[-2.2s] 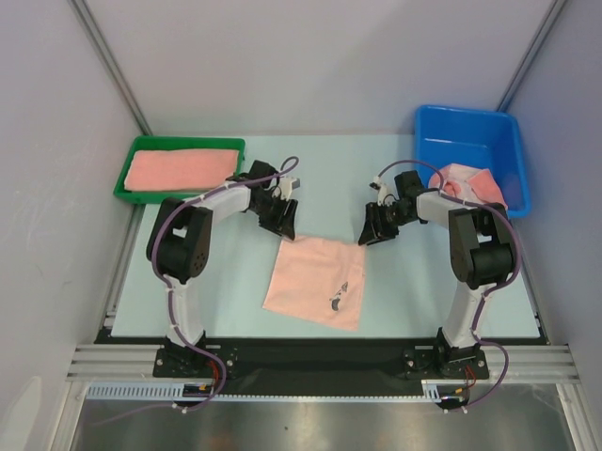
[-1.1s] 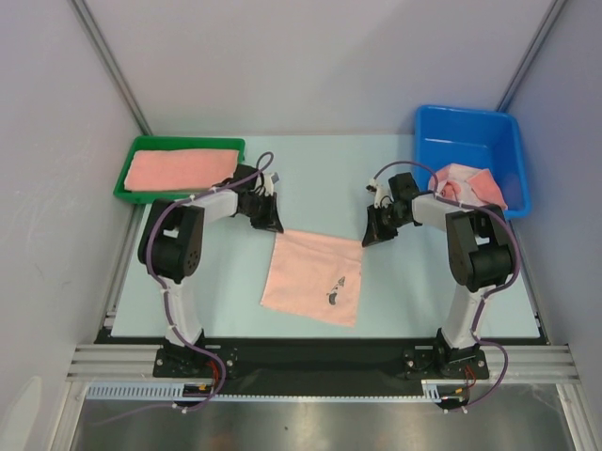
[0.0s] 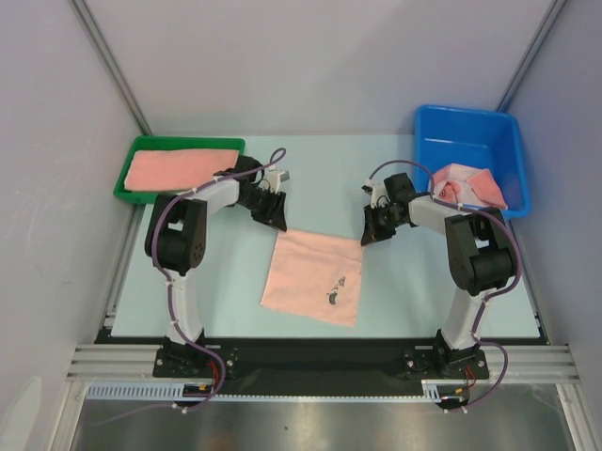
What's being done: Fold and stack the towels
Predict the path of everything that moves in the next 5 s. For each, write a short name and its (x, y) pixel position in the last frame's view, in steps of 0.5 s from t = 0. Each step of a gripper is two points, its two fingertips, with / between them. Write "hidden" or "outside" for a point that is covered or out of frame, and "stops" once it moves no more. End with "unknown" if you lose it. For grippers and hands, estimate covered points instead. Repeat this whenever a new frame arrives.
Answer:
small light pink towel: (315, 276) (315, 275) (314, 169) (313, 211) (316, 249) (320, 235) (321, 237) (323, 243) (323, 246) (327, 251) (327, 251)
robot's left gripper: (279, 228)/(286, 230) (283, 229)/(283, 229) (261, 149)/(261, 149) (259, 179)/(259, 179) (271, 219)/(271, 219) (283, 191)/(283, 191) (278, 202)/(278, 202) (280, 225)/(280, 225) (281, 247)/(281, 247) (283, 260)/(286, 260) (288, 250)/(297, 251)
robot's right gripper: (363, 243)/(363, 243) (362, 237)/(362, 237) (371, 147)/(371, 147) (370, 182)/(370, 182) (353, 214)/(353, 214) (350, 186)/(350, 186) (362, 203)/(362, 203) (367, 222)/(367, 222) (369, 245)/(369, 245) (373, 260)/(378, 260) (367, 241)/(373, 242)

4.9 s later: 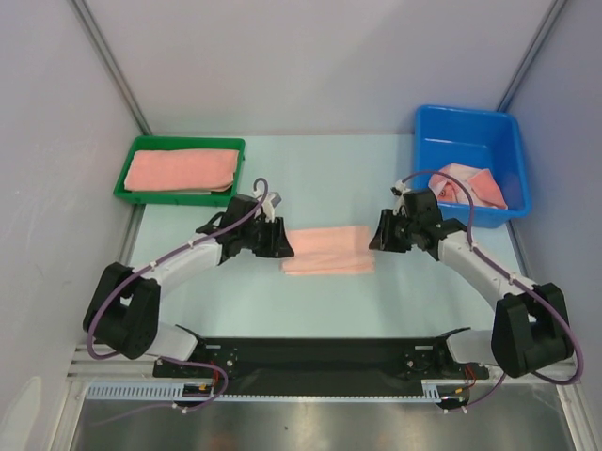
small light pink towel: (327, 251) (327, 251) (327, 251) (327, 252) (327, 254) (327, 256) (326, 255) (326, 253) (328, 253) (327, 250) (294, 219)
robot's left gripper: (284, 253)/(293, 253) (285, 265)/(294, 265) (278, 247)/(290, 247) (283, 269)/(291, 268) (283, 267)/(283, 267) (274, 251)/(286, 251) (289, 242)/(299, 240) (275, 236)/(290, 236) (278, 253)/(292, 252) (298, 253)/(298, 253) (263, 202)/(263, 202)
robot's right gripper: (370, 246)/(376, 247) (363, 260)/(370, 261) (367, 252)/(377, 254) (369, 262)/(372, 263) (371, 268)/(371, 268) (368, 262)/(375, 264) (360, 242)/(364, 243) (357, 245)/(363, 245) (361, 260)/(368, 261) (353, 242)/(379, 243) (357, 225)/(383, 227)

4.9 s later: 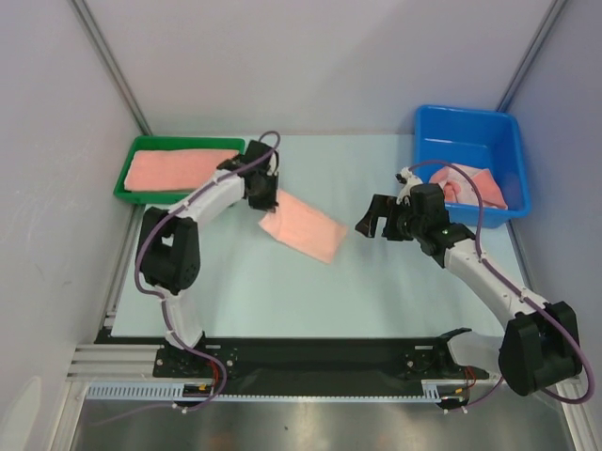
small light pink towel: (304, 225) (227, 174) (196, 165) (186, 166) stops
pink rabbit towel: (467, 187) (467, 187) (467, 187) (467, 187) (467, 187) (465, 186) (458, 185) (465, 104) (358, 257) (342, 287) (342, 287)
robot's left gripper: (272, 210)/(272, 210) (197, 164)/(197, 164) (157, 154)/(157, 154) (150, 163)/(169, 159) (251, 184)/(280, 186) (253, 177)/(283, 184) (253, 177)/(283, 183) (243, 153)/(273, 160) (237, 205)/(265, 208) (272, 239)/(291, 242) (319, 276)/(329, 292)
robot's right gripper: (357, 227)/(383, 229) (358, 225)/(383, 229) (358, 221)/(383, 225) (361, 194)/(388, 199) (430, 125)/(458, 137) (452, 177)/(477, 187) (460, 169)/(460, 169) (477, 61)/(477, 61) (343, 263)/(347, 263) (348, 255)/(360, 253) (376, 248)/(386, 252)

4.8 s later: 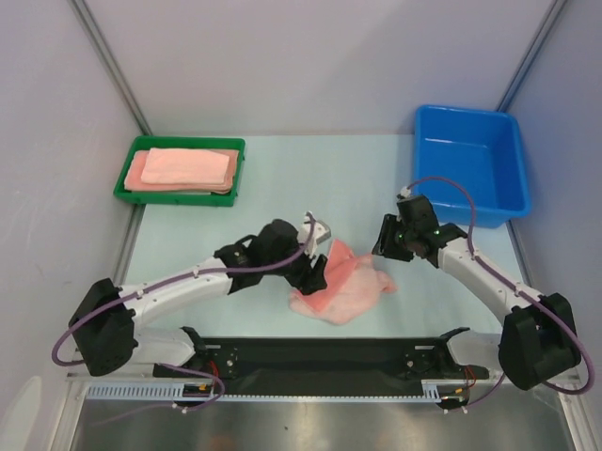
pink rabbit towel: (342, 287) (342, 287) (342, 287) (341, 286) (340, 285) (339, 284) (338, 283) (336, 259) (337, 235) (357, 257) (376, 261)
robot's left gripper: (312, 269)/(326, 284) (324, 291)/(332, 306) (317, 298)/(325, 313) (320, 305)/(320, 305) (318, 271)/(318, 271) (310, 258)/(310, 258) (306, 259)/(306, 259) (298, 238)/(298, 238) (272, 192)/(272, 192) (273, 191)/(273, 191) (294, 197)/(304, 203)
robot's right gripper: (373, 252)/(384, 255) (378, 235)/(387, 239) (382, 227)/(390, 230) (369, 243)/(380, 244) (363, 256)/(373, 256) (362, 253)/(372, 252) (366, 256)/(366, 256) (359, 218)/(359, 218) (371, 189)/(371, 189) (394, 184)/(394, 184) (351, 181)/(351, 181)

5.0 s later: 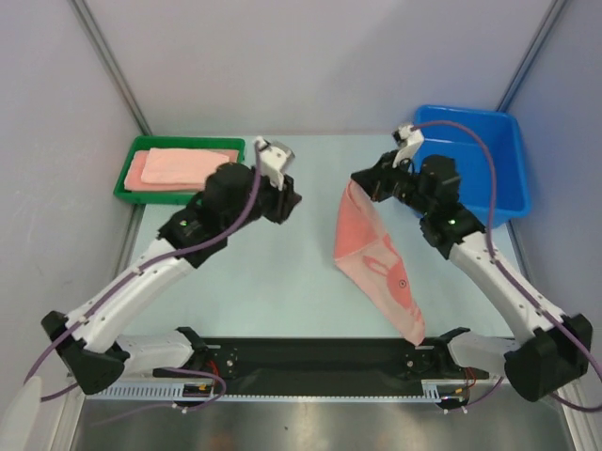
pink rabbit towel: (376, 261) (378, 263) (377, 263) (377, 263) (376, 263) (375, 262) (373, 258) (355, 238) (327, 220) (317, 244) (316, 230)
robot's left gripper: (291, 189)/(301, 196) (332, 245)/(340, 254) (359, 218)/(371, 230) (346, 221)/(364, 229) (345, 232)/(364, 235) (338, 235)/(345, 236) (335, 228)/(335, 228) (309, 182)/(309, 182) (285, 195)/(285, 195) (283, 174)/(283, 174) (295, 161)/(295, 161)
robot's right gripper: (352, 175)/(352, 175) (349, 197)/(349, 197) (353, 192)/(353, 192) (351, 192)/(351, 192) (351, 192)/(351, 192) (350, 191)/(350, 191) (349, 193)/(349, 193) (369, 151)/(369, 151) (410, 181)/(410, 181) (371, 158)/(371, 158) (350, 149)/(350, 149)

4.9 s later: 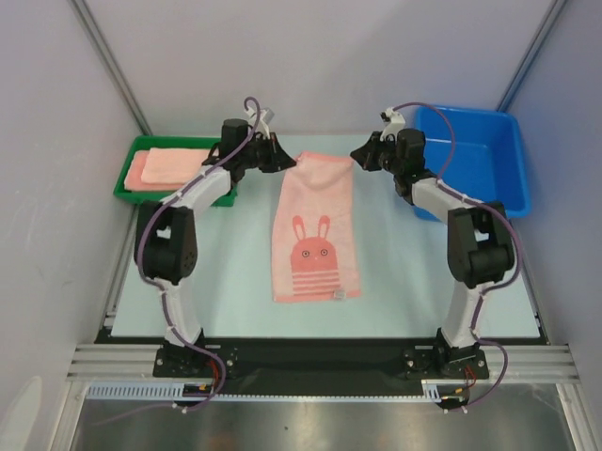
pink rabbit towel: (316, 230) (315, 227) (315, 242) (314, 254) stops
robot's left gripper: (295, 163)/(295, 163) (288, 165)/(288, 165) (281, 212)/(282, 212) (266, 237)/(274, 237) (280, 226)/(292, 225) (293, 232)/(302, 233) (287, 247)/(296, 248) (286, 269)/(295, 272) (263, 273)/(276, 272) (265, 276)/(276, 274) (271, 274)/(271, 274)
robot's right gripper: (352, 154)/(352, 154) (350, 161)/(350, 161) (349, 207)/(349, 207) (346, 255)/(346, 255) (347, 265)/(353, 263) (347, 246)/(355, 244) (349, 246)/(357, 244) (350, 251)/(358, 251) (353, 270)/(358, 272) stops

